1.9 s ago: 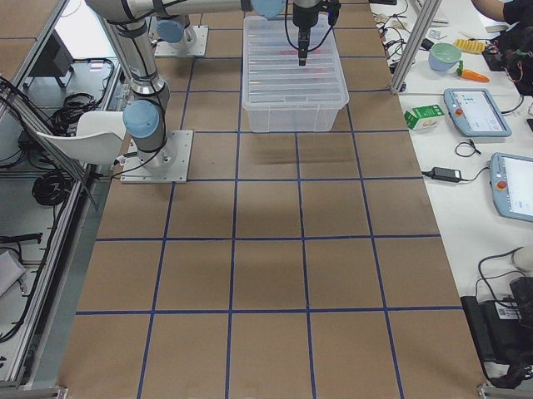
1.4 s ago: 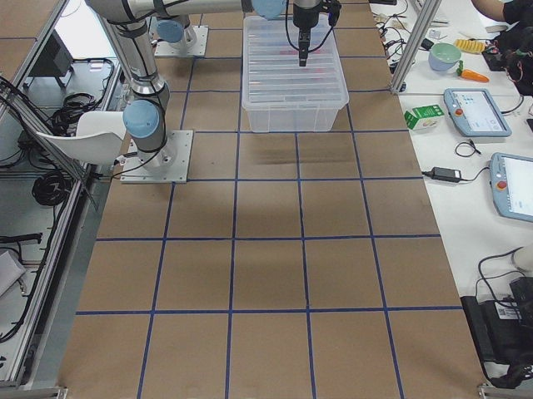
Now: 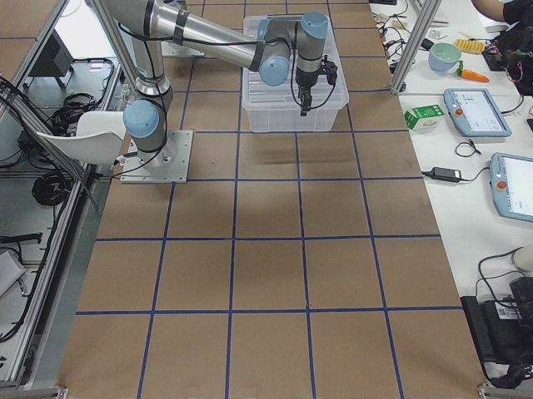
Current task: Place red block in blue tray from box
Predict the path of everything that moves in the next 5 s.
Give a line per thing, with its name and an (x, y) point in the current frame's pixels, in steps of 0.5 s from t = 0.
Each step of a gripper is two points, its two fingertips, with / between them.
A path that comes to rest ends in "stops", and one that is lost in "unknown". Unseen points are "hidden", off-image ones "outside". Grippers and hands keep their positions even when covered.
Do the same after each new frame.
clear plastic box lid: (293, 58) (294, 63) (294, 68) (294, 75) (295, 83) (295, 86) (295, 90) stops
robot's left gripper: outside outside outside outside outside outside outside outside (290, 5)/(291, 16) (291, 26)/(292, 36) (293, 39)/(296, 48)
robot's right gripper: (301, 98)/(304, 115) (304, 103)/(305, 120) (306, 114)/(308, 132) (307, 127)/(309, 146) (308, 135)/(310, 155) (308, 139)/(310, 160) (307, 143)/(309, 164) (306, 147)/(307, 168) (308, 144)/(308, 165) (311, 119)/(312, 141) (299, 93)/(299, 115)

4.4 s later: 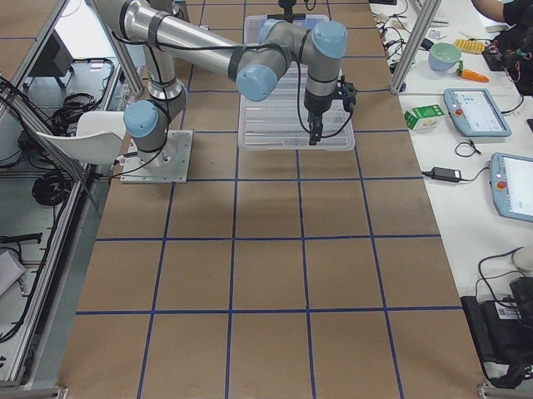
robot's left gripper: (291, 25)/(292, 35) (293, 37)/(295, 47) (297, 48)/(300, 56) (299, 52)/(303, 61) (300, 57)/(305, 64) (301, 59)/(305, 66) (304, 61)/(308, 67) (306, 61)/(310, 68) (307, 64)/(310, 69) (307, 62)/(310, 66) (306, 53)/(309, 57)
robot's right gripper: (312, 123)/(313, 144) (300, 94)/(300, 116) (299, 78)/(299, 99) (299, 49)/(295, 66) (300, 43)/(297, 59) stops

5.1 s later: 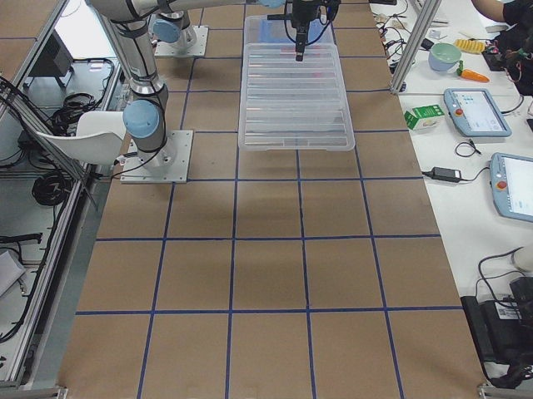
robot's left gripper: (306, 49)/(308, 53) (300, 28)/(302, 33) outside/(295, 1) outside/(290, 1) (291, 15)/(293, 19) (290, 21)/(292, 25) (292, 4)/(295, 9) outside outside stops
robot's right gripper: (303, 45)/(300, 60) (302, 44)/(299, 60) (303, 45)/(299, 60) (307, 52)/(305, 69) (310, 88)/(313, 109) (306, 110)/(311, 133) (311, 129)/(316, 152) (313, 148)/(318, 171) (305, 156)/(308, 178) (302, 154)/(304, 176) (303, 147)/(305, 169)

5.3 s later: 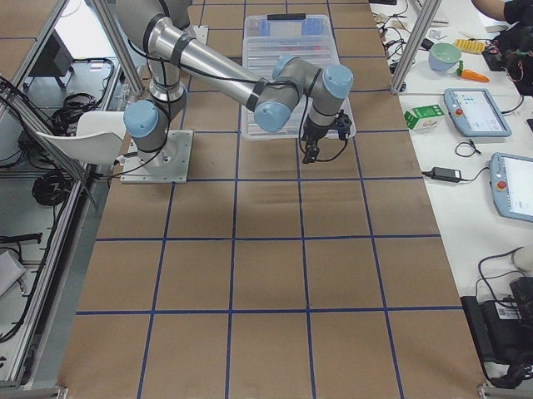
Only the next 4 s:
clear plastic box lid: (295, 84) (295, 73) (294, 65) (294, 60) stops
robot's right gripper: (305, 141)/(305, 162) (306, 129)/(306, 148) (308, 118)/(306, 136) (307, 110)/(306, 127) (310, 107)/(310, 124) (316, 88)/(317, 106) (300, 68)/(301, 86) (297, 53)/(295, 70) (297, 51)/(295, 67)

